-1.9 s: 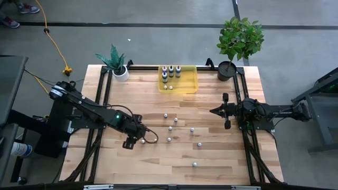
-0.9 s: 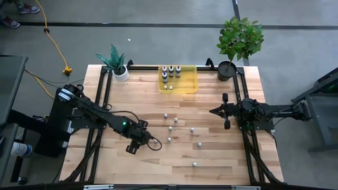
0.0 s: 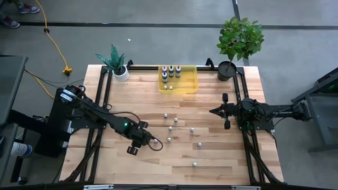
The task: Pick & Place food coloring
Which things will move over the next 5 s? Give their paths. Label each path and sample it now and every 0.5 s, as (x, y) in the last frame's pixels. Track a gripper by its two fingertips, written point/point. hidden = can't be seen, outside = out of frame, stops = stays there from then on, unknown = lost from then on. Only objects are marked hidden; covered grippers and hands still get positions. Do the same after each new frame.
robot's left gripper: (145, 140)/(143, 144) (143, 140)/(143, 141) (154, 122)/(154, 123) (167, 95)/(168, 96) (173, 84)/(174, 84) (172, 80)/(173, 81) (171, 80)/(172, 80) (169, 81)/(170, 81) stops

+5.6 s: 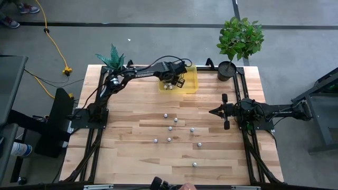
robot's left gripper: (169, 78)/(173, 80) (172, 77)/(175, 82) (164, 99)/(164, 105) (164, 107)/(162, 113) (165, 111)/(163, 117) (167, 113)/(165, 118) (167, 113)/(165, 118) (167, 113)/(165, 118) (166, 114)/(166, 117) (169, 111)/(169, 112) (170, 88)/(171, 89)

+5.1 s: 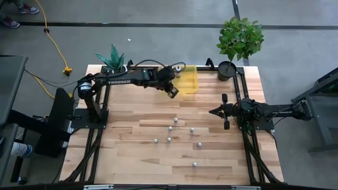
robot's left gripper: (171, 85)/(172, 86) (180, 78)/(181, 79) (181, 82)/(182, 83) (181, 82)/(182, 83) (180, 84)/(182, 85) (179, 84)/(183, 85) (183, 79)/(187, 81) (183, 77)/(186, 81) (174, 94)/(174, 100) (173, 108)/(171, 114) (178, 114)/(174, 119)

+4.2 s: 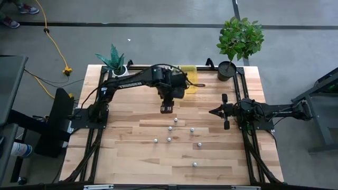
robot's left gripper: (172, 100)/(171, 106) (175, 114)/(171, 119) (176, 116)/(173, 120) (177, 116)/(174, 120) (178, 117)/(175, 121) (178, 117)/(175, 122) (177, 119)/(176, 120) (179, 111)/(179, 113) (181, 90)/(182, 92) (175, 77)/(176, 78) (176, 80)/(178, 81)

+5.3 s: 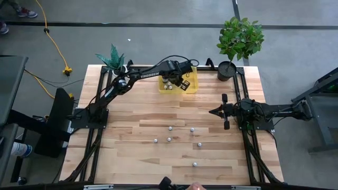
robot's left gripper: (176, 81)/(177, 82) (176, 82)/(177, 83) (176, 84)/(177, 85) (175, 85)/(177, 86) (174, 84)/(179, 86) (175, 79)/(180, 82) (181, 82)/(184, 86) (185, 102)/(186, 108) (189, 119)/(187, 125) (189, 124)/(188, 130) (194, 127)/(193, 132)

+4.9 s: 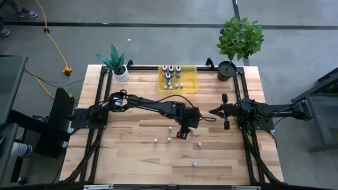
robot's left gripper: (192, 126)/(191, 131) (193, 127)/(192, 133) (194, 126)/(193, 132) (194, 126)/(192, 132) (193, 128)/(192, 131) (193, 121)/(193, 122) (187, 92)/(188, 93) (185, 80)/(186, 81) (190, 80)/(191, 80) (189, 81)/(190, 82) (188, 83)/(189, 83)

